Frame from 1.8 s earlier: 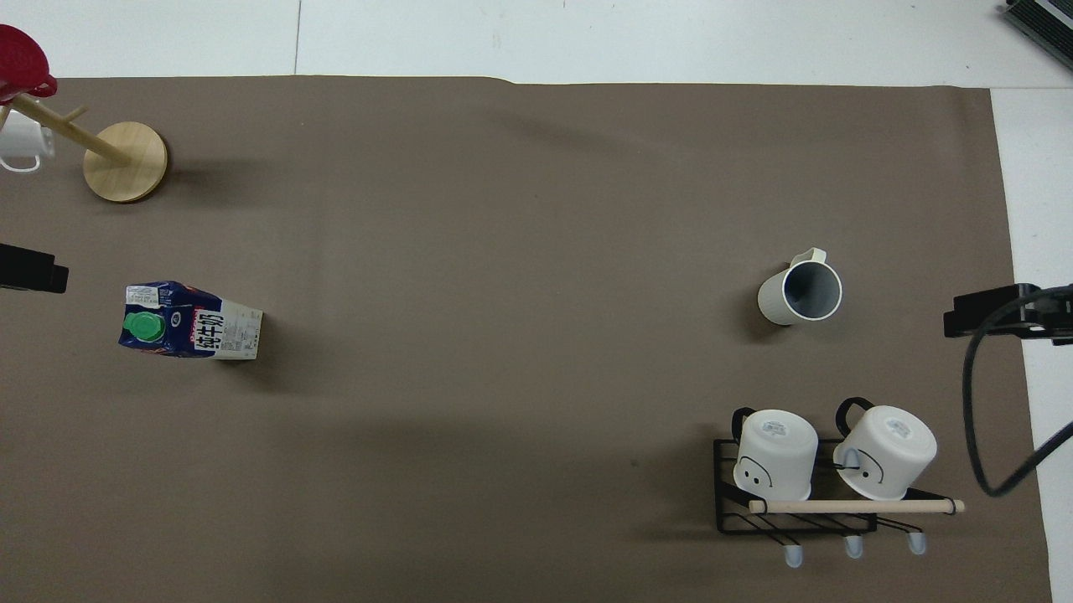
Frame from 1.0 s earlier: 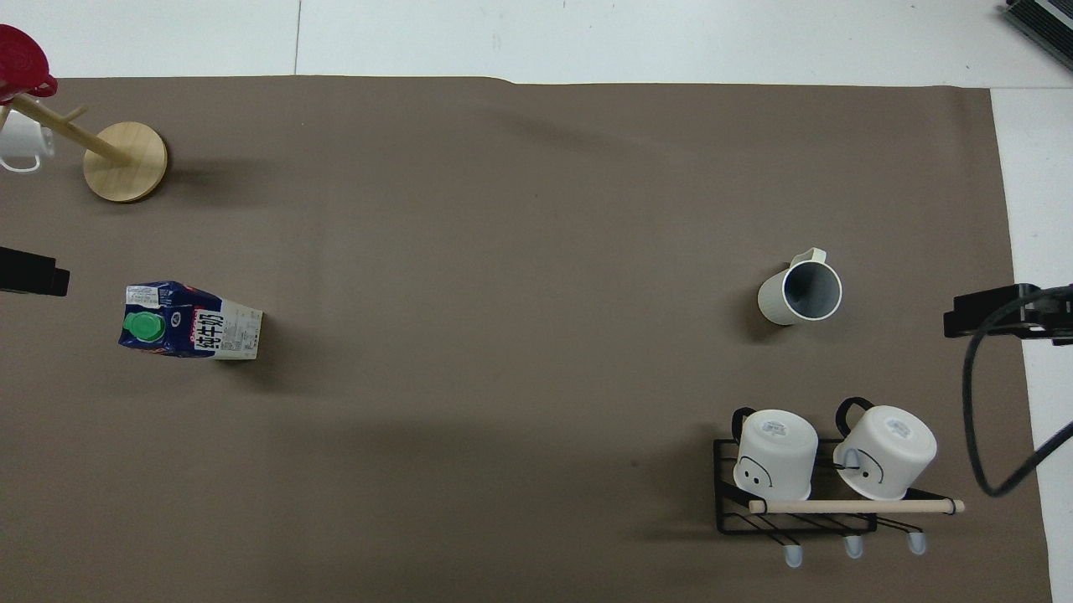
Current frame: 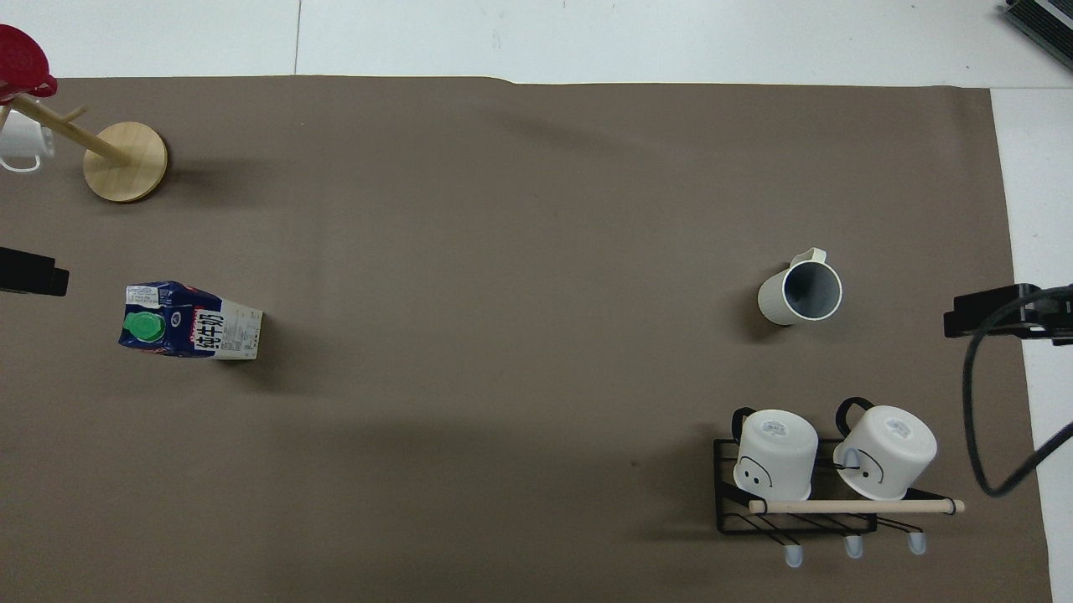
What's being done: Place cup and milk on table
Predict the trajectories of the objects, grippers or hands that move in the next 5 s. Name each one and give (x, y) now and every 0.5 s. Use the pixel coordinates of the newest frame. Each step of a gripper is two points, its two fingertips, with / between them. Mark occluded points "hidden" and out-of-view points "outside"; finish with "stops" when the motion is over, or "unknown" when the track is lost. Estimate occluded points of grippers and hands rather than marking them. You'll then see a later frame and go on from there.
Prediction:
robot's left gripper: (57, 279)/outside (59, 279)/outside (63, 279)/outside (66, 278)/outside (69, 281)/outside (70, 283)/outside (70, 284)/outside (74, 295)/outside stops
robot's right gripper: (1055, 331)/(954, 324) (1055, 331)/(953, 324) (1055, 332)/(953, 324) (1055, 332)/(953, 324) (999, 304)/(907, 298) (879, 276)/(806, 269) (841, 275)/(775, 266) (816, 295)/(754, 287) (814, 296)/(756, 288) (786, 290)/(778, 289) (780, 276)/(778, 275)

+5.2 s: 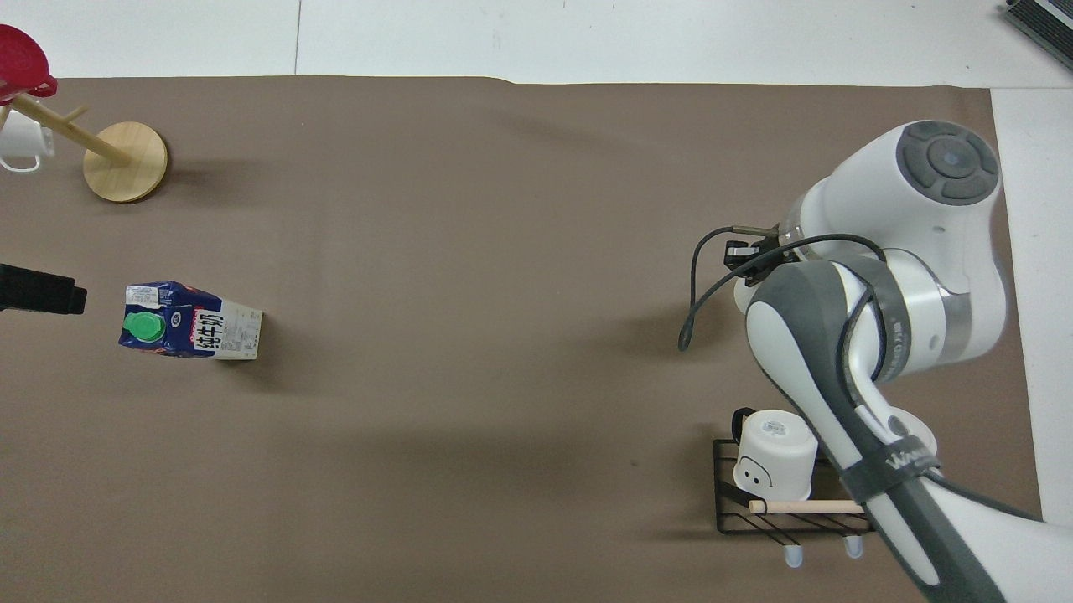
white mug with grey interior: (773, 285) hidden hidden hidden hidden hidden hidden (600, 353) stops
robot's left gripper: (75, 297)/outside (78, 297)/outside (78, 297)/outside (78, 297)/outside (79, 297)/outside (92, 299)/outside (153, 298)/(67, 290) (168, 297)/(87, 292) (179, 298)/(101, 293) (171, 306)/(96, 298) (185, 306)/(113, 297)
robot's right gripper: (756, 278)/(753, 278) (667, 304)/(664, 303) (604, 332)/(601, 331) (566, 351)/(563, 351) (566, 351)/(563, 351) (567, 350)/(564, 350) (585, 340)/(543, 334) (634, 304)/(563, 288) (748, 295)/(669, 287) (900, 291)/(813, 281) (1008, 300)/(912, 286)

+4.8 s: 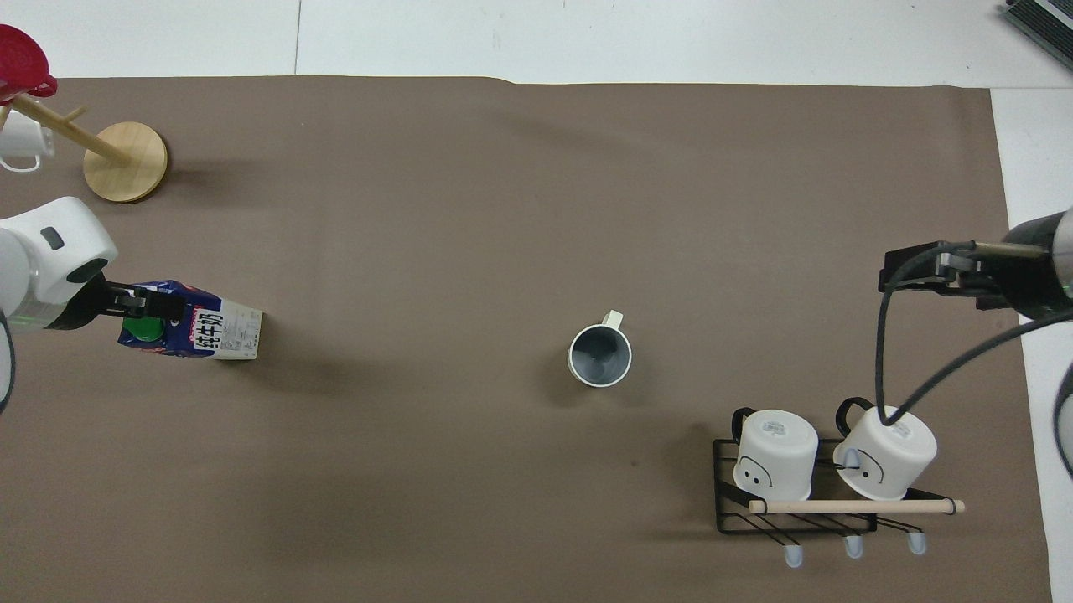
blue milk carton with green cap: (189, 322) (189, 322) (184, 316) (267, 309) (381, 323) (462, 326) (471, 324) stops
robot's left gripper: (179, 305)/(107, 297) (188, 306)/(117, 297) (177, 303)/(146, 299) (263, 294)/(236, 292) (377, 309)/(350, 307) (474, 319)/(448, 318) (502, 323)/(436, 320) (453, 333)/(373, 332) (339, 316)/(257, 312) (195, 274)/(103, 265) (160, 282)/(60, 272)
robot's right gripper: (980, 296)/(887, 280) (1030, 304)/(933, 291) (1068, 310)/(966, 301) stops

